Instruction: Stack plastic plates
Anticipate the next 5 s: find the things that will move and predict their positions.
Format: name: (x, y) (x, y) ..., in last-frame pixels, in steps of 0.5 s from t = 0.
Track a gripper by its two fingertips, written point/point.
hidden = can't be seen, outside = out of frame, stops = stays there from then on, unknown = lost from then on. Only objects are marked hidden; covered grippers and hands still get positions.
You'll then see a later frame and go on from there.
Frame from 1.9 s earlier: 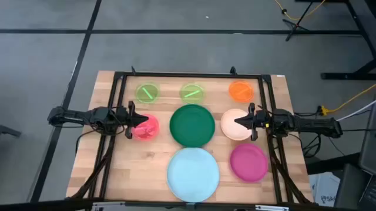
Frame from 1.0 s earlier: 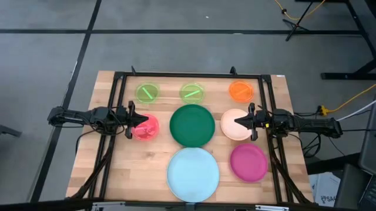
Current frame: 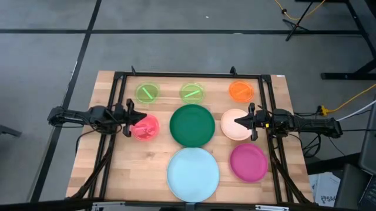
robot's left gripper: (147, 115)/(147, 115) (147, 111)/(147, 111) (152, 112)/(152, 113) (157, 114)/(157, 114) (169, 115)/(169, 116) (182, 120)/(182, 120) (182, 112)/(182, 114) (175, 113)/(177, 117) (171, 109)/(174, 113) (168, 111)/(172, 114) (172, 115)/(176, 118)
robot's right gripper: (235, 121)/(235, 121) (235, 116)/(235, 116) (236, 115)/(236, 115) (231, 116)/(231, 116) (223, 117)/(223, 117) (219, 121)/(219, 120) (218, 117)/(218, 117) (214, 114)/(215, 109) stops

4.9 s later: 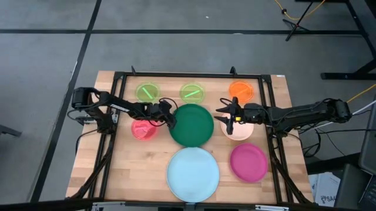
dark green plate: (191, 125) (190, 125) (188, 124) (188, 124) (186, 142) (187, 169) (189, 173) (190, 175) (190, 175) (189, 172) (196, 150)
light blue plate: (193, 175) (193, 175) (193, 175) (193, 175) (193, 175) (193, 175) (193, 175) (193, 175) (193, 175) (192, 172) (197, 151)
robot's left gripper: (172, 115)/(175, 118) (173, 115)/(175, 117) (173, 110)/(173, 110) (176, 106)/(176, 106) (179, 119)/(179, 119) (185, 143)/(185, 143) (189, 148)/(189, 149) stops
robot's right gripper: (214, 116)/(216, 111) (214, 116)/(216, 110) (214, 116)/(216, 110) (214, 116)/(216, 110) (213, 116)/(214, 110) (214, 131)/(214, 125) (221, 166)/(218, 159) (221, 184)/(217, 177) (219, 184)/(215, 179) (216, 175)/(214, 173) (213, 168)/(213, 168)

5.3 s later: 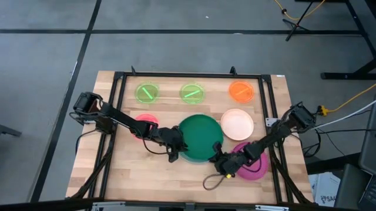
dark green plate: (200, 137) (199, 126) stops
light blue plate: (199, 139) (198, 129) stops
magenta plate: (250, 161) (250, 161) (250, 161) (250, 161) (250, 161) (250, 161) (250, 161) (248, 162) (246, 166) (240, 168) (227, 162)
robot's right gripper: (208, 160)/(208, 159) (203, 151)/(203, 151) (204, 155)/(203, 149) (217, 157)/(216, 150) (242, 150)/(243, 144) (252, 146)/(254, 140) (253, 146)/(254, 141) (250, 149)/(251, 145) (249, 149)/(249, 149) (243, 152)/(243, 152) (230, 144)/(231, 144)

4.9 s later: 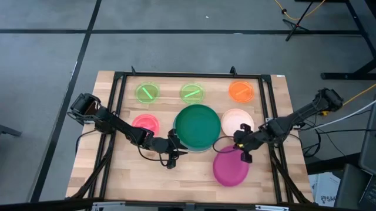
magenta plate: (231, 166) (211, 148) (207, 139) (202, 131) (197, 123) stops
pale pink plate: (237, 124) (237, 124) (237, 124) (237, 124) (237, 124) (237, 124) (237, 124) (237, 124) (237, 123) (236, 120) (231, 116)
robot's right gripper: (234, 147)/(234, 147) (218, 129)/(218, 129) (210, 113)/(210, 113) (207, 113)/(207, 113) (211, 119)/(212, 114) (225, 137)/(225, 131) (231, 141)/(232, 135) (232, 141)/(233, 134) (234, 138)/(234, 137) (233, 133)/(233, 133) (228, 129)/(228, 129)

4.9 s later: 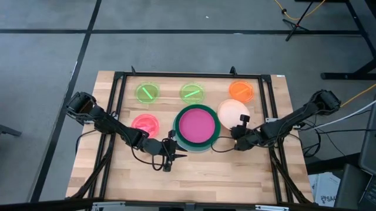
pale pink plate: (234, 115) (218, 118) (206, 121) (202, 122) (200, 124) stops
robot's left gripper: (187, 151)/(187, 155) (187, 151)/(187, 155) (188, 151)/(187, 155) (188, 152)/(187, 156) (188, 152)/(187, 155) (188, 150)/(188, 154) (181, 143)/(181, 150) (161, 142)/(162, 148) (154, 139)/(155, 145) (152, 135)/(153, 140) (151, 132)/(152, 136)
robot's right gripper: (230, 130)/(230, 129) (216, 133)/(216, 133) (208, 137)/(208, 137) (204, 139)/(204, 139) (203, 140)/(203, 139) (203, 143)/(203, 138) (205, 152)/(205, 147) stops

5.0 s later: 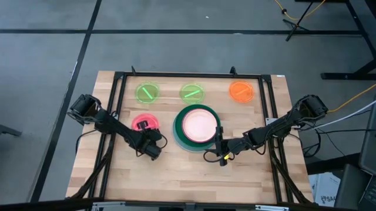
translucent hot pink plate: (145, 127) (148, 124) (158, 121) (179, 121) (196, 125) stops
robot's left gripper: (151, 132)/(152, 136) (151, 133)/(151, 133) (159, 130)/(159, 130) (180, 136)/(180, 136) (194, 138)/(194, 138) (196, 138)/(196, 138) (196, 138)/(196, 141) (185, 139)/(185, 144) (172, 129)/(172, 133) (162, 111)/(163, 114) (155, 100)/(158, 105)
robot's right gripper: (205, 149)/(205, 144) (205, 149)/(205, 144) (205, 149)/(205, 143) (206, 149)/(205, 143) (214, 146)/(213, 140) stops

